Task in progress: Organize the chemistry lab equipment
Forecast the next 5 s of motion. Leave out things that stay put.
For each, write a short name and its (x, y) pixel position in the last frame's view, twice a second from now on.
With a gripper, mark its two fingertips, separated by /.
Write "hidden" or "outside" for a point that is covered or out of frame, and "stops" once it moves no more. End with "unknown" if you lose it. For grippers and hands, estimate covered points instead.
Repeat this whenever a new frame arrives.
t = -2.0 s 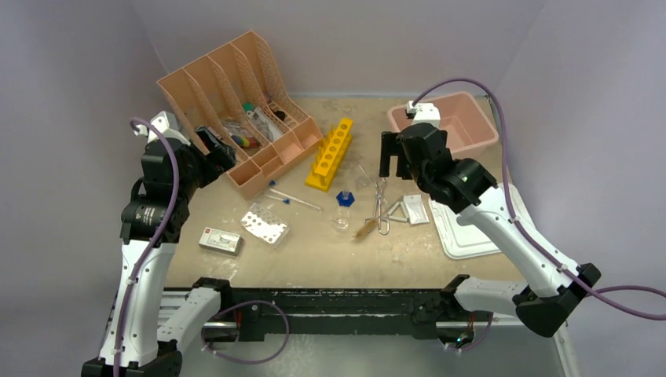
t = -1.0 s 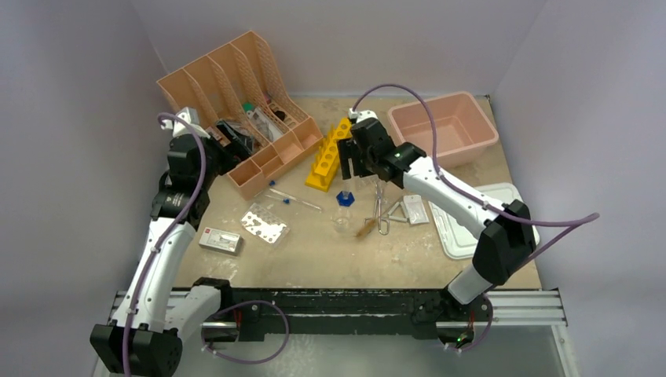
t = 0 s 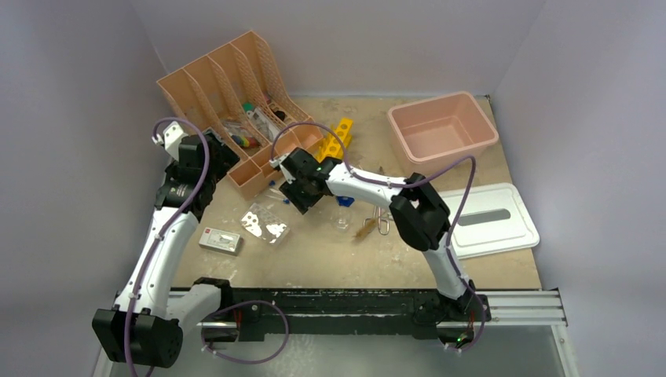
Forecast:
long clear glass test tube: (297, 199) (297, 199) (305, 199) (295, 177) (277, 151) (274, 149) (274, 142) (285, 157) (288, 160) (290, 158) (318, 135)
robot's left gripper: (205, 175)/(229, 153) (204, 171)/(229, 149) (203, 171)/(228, 149) (230, 163)/(249, 143) (264, 146)/(274, 135) (281, 152)/(285, 148) (282, 153)/(285, 151) (281, 145)/(284, 145) (292, 150)/(296, 152) (292, 154)/(296, 156) (272, 147)/(293, 148)
robot's right gripper: (301, 209)/(311, 198) (301, 205)/(307, 199) (309, 205)/(311, 202) (296, 174)/(299, 172) (283, 168)/(285, 166) (281, 167)/(283, 165) (282, 164)/(285, 162) (295, 121)/(310, 115) (281, 127)/(296, 124) (288, 134)/(291, 133) (312, 114)/(316, 113)

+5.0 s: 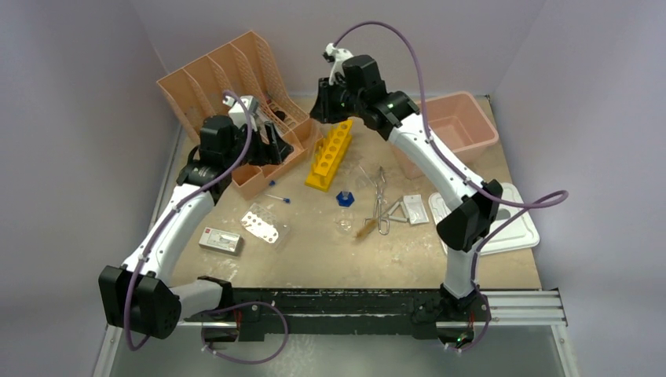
long clear glass test tube: (317, 135) (344, 114) (343, 114) (344, 117) (345, 119) stops
robot's left gripper: (272, 147)/(292, 148) (262, 144)/(285, 139) (261, 138)/(284, 133) (262, 138)/(285, 133) (264, 148)/(286, 143) (264, 154)/(286, 150) (262, 155)/(284, 151) (242, 163)/(269, 153) (196, 176)/(221, 155) (163, 174)/(187, 146) (171, 172)/(196, 146)
robot's right gripper: (313, 113)/(317, 112) (346, 96)/(351, 95) (342, 90)/(347, 89) (341, 98)/(345, 96) (340, 111)/(345, 109) (340, 112)/(344, 110) (340, 114)/(349, 112) (333, 110)/(353, 104) (297, 138)/(314, 128) (282, 198)/(291, 190) (279, 199)/(288, 191)

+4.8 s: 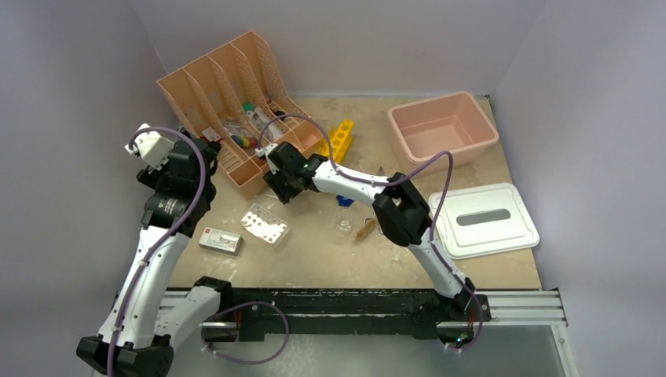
small blue-capped tube: (276, 198) (276, 198) (281, 194) (289, 177) (293, 166) (291, 159) (287, 146) (284, 134) (284, 136) (287, 141) (292, 147)
robot's left gripper: (169, 173)/(194, 146) (174, 171)/(199, 145) (182, 173)/(206, 148) (264, 175)/(282, 160) (288, 161)/(291, 157) (290, 157)/(291, 155) (281, 130)/(280, 127) (278, 129)/(277, 127) (278, 130)/(277, 127) (277, 132)/(276, 130) (280, 142)/(276, 126)
robot's right gripper: (281, 199)/(291, 191) (281, 203)/(286, 198) (290, 205)/(291, 204) (296, 178)/(297, 177) (298, 174)/(300, 172) (297, 174)/(313, 162) (294, 128)/(307, 135) (293, 132)/(298, 136) (293, 138)/(295, 139) stops

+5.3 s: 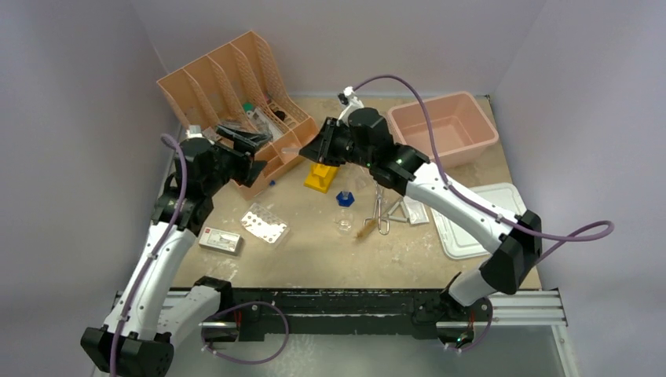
small blue-capped tube: (295, 150) (299, 195) hidden hidden hidden hidden (307, 216) stops
clear plastic tube rack: (266, 223) (266, 223) (266, 223) (267, 223) (275, 222) (284, 221) stops
robot's left gripper: (265, 160)/(270, 136) (190, 174)/(210, 151) (162, 177)/(185, 152) (162, 179)/(186, 156) (163, 180)/(188, 157) (165, 179)/(190, 157) (167, 179)/(193, 157) (168, 179)/(193, 157) (197, 181)/(224, 168) (248, 184)/(271, 187) (257, 191)/(272, 196)
robot's right gripper: (302, 151)/(305, 151) (290, 214)/(293, 213) (286, 218)/(289, 217) (286, 218)/(288, 217) (294, 219)/(296, 217) (307, 209)/(310, 207) (304, 209)/(310, 204) (301, 207)/(312, 200) (300, 173)/(313, 169) (320, 152)/(327, 151) (332, 148)/(338, 147)

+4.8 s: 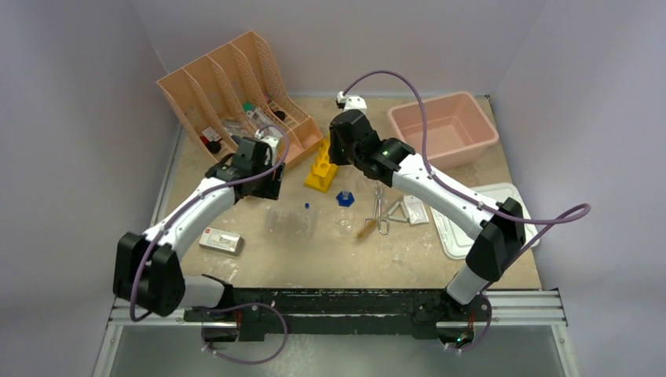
robot's left gripper: (258, 188)/(277, 192) (259, 188)/(274, 191) (263, 184)/(278, 187) (270, 188)/(284, 191) (260, 184)/(272, 188) (258, 183)/(272, 189) (261, 181)/(277, 186) (269, 182)/(277, 184) (271, 186)/(275, 187) (267, 191)/(279, 192) (272, 196)/(275, 196)
robot's right gripper: (330, 151)/(336, 150) (337, 143)/(343, 143) (338, 144)/(344, 144) (339, 147)/(344, 147) (341, 150)/(346, 151) (341, 151)/(347, 151) (340, 146)/(346, 146) (341, 146)/(346, 146) (341, 149)/(347, 149) (344, 152)/(349, 152) (344, 153)/(350, 153)

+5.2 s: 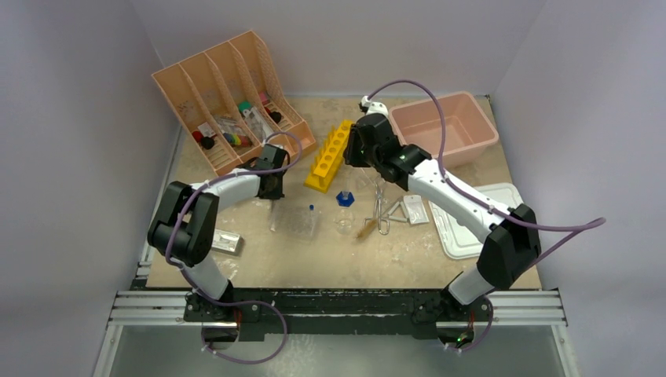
small blue-capped tube: (266, 198) (279, 182) (295, 163) (304, 152) (303, 152) (322, 150) (313, 197) (297, 216) stops
robot's left gripper: (273, 196)/(275, 196) (279, 173)/(281, 173) (301, 156)/(303, 157) (303, 154)/(305, 155) (302, 151)/(303, 152) (278, 147)/(301, 155) (238, 152)/(264, 144) (239, 190)/(263, 180) (246, 195)/(268, 185) (255, 195)/(275, 185) (256, 196)/(275, 185)
robot's right gripper: (345, 153)/(351, 153) (334, 141)/(345, 140) (305, 131)/(319, 130) (302, 144)/(311, 146) (301, 146)/(303, 147) (323, 140)/(325, 140) (313, 186)/(315, 184) (301, 215)/(304, 213) stops

